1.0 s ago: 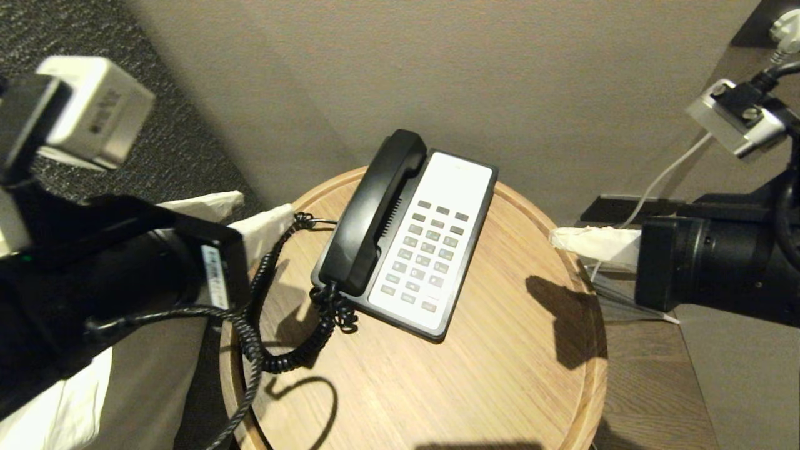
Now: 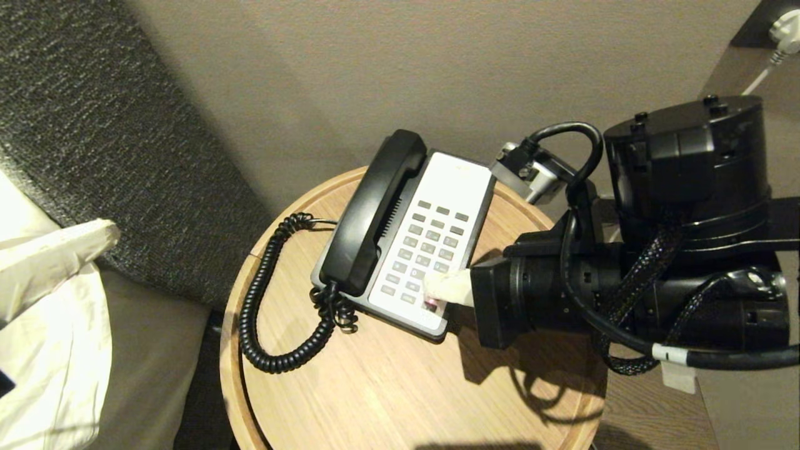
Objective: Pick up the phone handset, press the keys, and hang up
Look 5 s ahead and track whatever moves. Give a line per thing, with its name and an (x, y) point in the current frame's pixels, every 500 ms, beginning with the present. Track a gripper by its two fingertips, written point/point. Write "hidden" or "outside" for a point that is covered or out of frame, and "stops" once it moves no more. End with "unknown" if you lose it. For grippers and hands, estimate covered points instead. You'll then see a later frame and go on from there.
left gripper: (109, 225)/(116, 233) (108, 226)/(116, 234) (103, 225)/(111, 233) (97, 227)/(105, 234) (75, 230)/(82, 237) (60, 233)/(68, 239) outside outside outside outside outside
right gripper: (426, 289)/(428, 283) (427, 303)/(429, 296) (424, 306)/(426, 299) (422, 309)/(423, 303) (434, 293)/(436, 287) (450, 269)/(452, 263) (472, 232)/(475, 226) (493, 219)/(496, 211) (521, 235)/(524, 227) (616, 249)/(621, 242) outside

